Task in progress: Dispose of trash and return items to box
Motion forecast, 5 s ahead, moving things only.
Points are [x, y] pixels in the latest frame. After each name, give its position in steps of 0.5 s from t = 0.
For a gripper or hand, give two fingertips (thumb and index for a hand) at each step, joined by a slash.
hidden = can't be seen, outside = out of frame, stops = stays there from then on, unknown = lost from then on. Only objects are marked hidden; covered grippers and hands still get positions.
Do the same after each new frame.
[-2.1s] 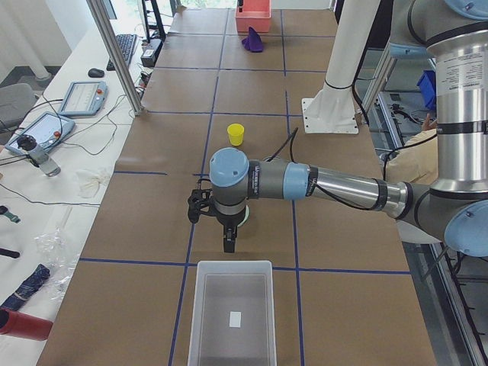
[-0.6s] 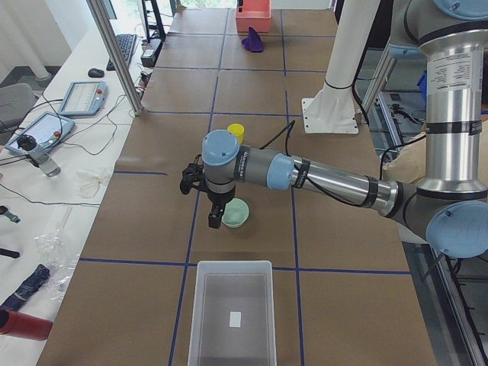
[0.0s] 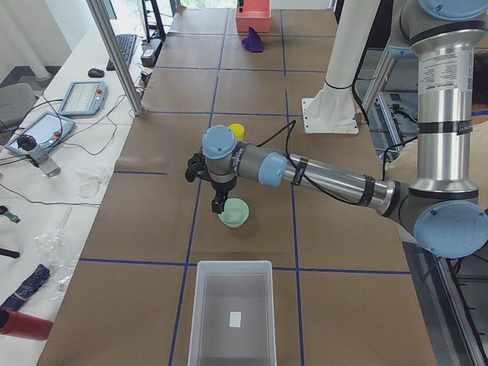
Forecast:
yellow cup: [236, 134] [236, 134] [236, 134] [236, 134] [236, 134] [236, 134] [236, 134] [236, 134] [239, 132] [232, 146] [221, 168]
person's hand: outside outside outside [430, 126]/[427, 120] [431, 126]/[427, 121] [430, 127]/[428, 121] [429, 128]/[428, 123] [425, 131]/[424, 126] [416, 135]/[418, 131] outside outside
robot's left gripper: [221, 210]/[230, 187] [230, 181]/[235, 159] [247, 149]/[245, 131] [242, 136]/[239, 121] [239, 138]/[236, 123] [237, 145]/[235, 131] [237, 148]/[235, 135] [240, 150]/[239, 139] [240, 144]/[240, 144] [234, 131]/[234, 130] [219, 145]/[219, 144]

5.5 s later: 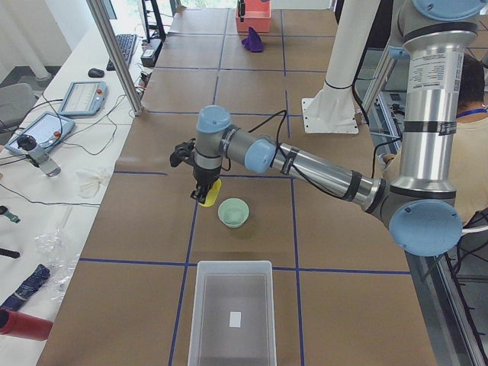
yellow cup: [210, 191] [219, 235] [228, 279] hidden hidden hidden [244, 303] stops
robot's left gripper: [202, 203]/[203, 202] [204, 271]/[204, 270] [222, 303]/[222, 302] [234, 311]/[235, 310] [238, 314]/[239, 313] [240, 316]/[241, 315] [237, 318]/[244, 302] [225, 305]/[238, 277] [216, 272]/[227, 243] [215, 261]/[224, 232] [214, 258]/[224, 230]
robot's right gripper: [243, 24]/[241, 20] [243, 25]/[241, 20] [244, 25]/[242, 21] [244, 25]/[242, 21] [244, 25]/[242, 21] [244, 25]/[242, 21] [244, 25]/[242, 21] [244, 27]/[242, 22] [250, 31]/[249, 26] [254, 39]/[253, 32] [251, 42]/[251, 39]

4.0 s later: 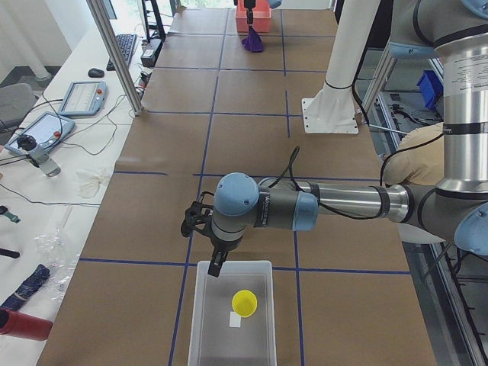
purple cloth: [252, 41] [252, 41] [252, 42] [252, 42] hidden hidden hidden hidden [248, 14] stops
robot's left gripper: [216, 271]/[227, 243] [215, 261]/[224, 232] [214, 258]/[224, 230] [214, 240]/[225, 214] [220, 217]/[229, 194] [225, 214]/[231, 192] [229, 211]/[232, 190] [233, 212]/[235, 192] [237, 208]/[238, 189] [233, 208]/[235, 191] [232, 212]/[234, 198]
robot's right gripper: [251, 32]/[249, 26] [254, 39]/[253, 32] [251, 42]/[251, 39] [249, 35]/[248, 35] [247, 12]/[247, 12] outside outside outside [243, 2]/outside [233, 6]/[233, 1] [235, 11]/[235, 6]

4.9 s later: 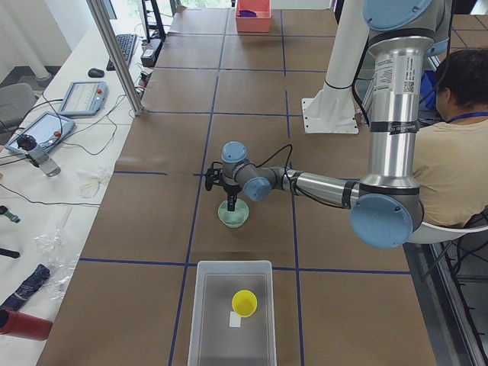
light green bowl: [233, 213] [225, 217] [216, 221] [207, 225] [215, 270] [224, 317] [230, 342] [231, 340] stops
robot's left gripper: [231, 212]/[234, 196] [233, 208]/[233, 205] [233, 191]/[234, 190] [213, 214]/[214, 214] [219, 296]/[219, 295] [233, 327]/[233, 326] [235, 321]/[235, 320] [228, 325]/[233, 310] [211, 290]/[222, 262] [213, 228]/[220, 203] [221, 197]/[227, 175]

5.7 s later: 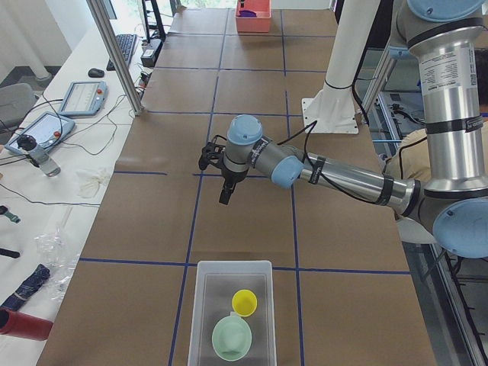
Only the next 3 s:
robot's left gripper: [224, 202]/[233, 181] [232, 234]/[242, 211] [241, 251]/[250, 226] [245, 252]/[252, 225] [237, 252]/[246, 225] [230, 249]/[237, 223] [218, 251]/[226, 225]

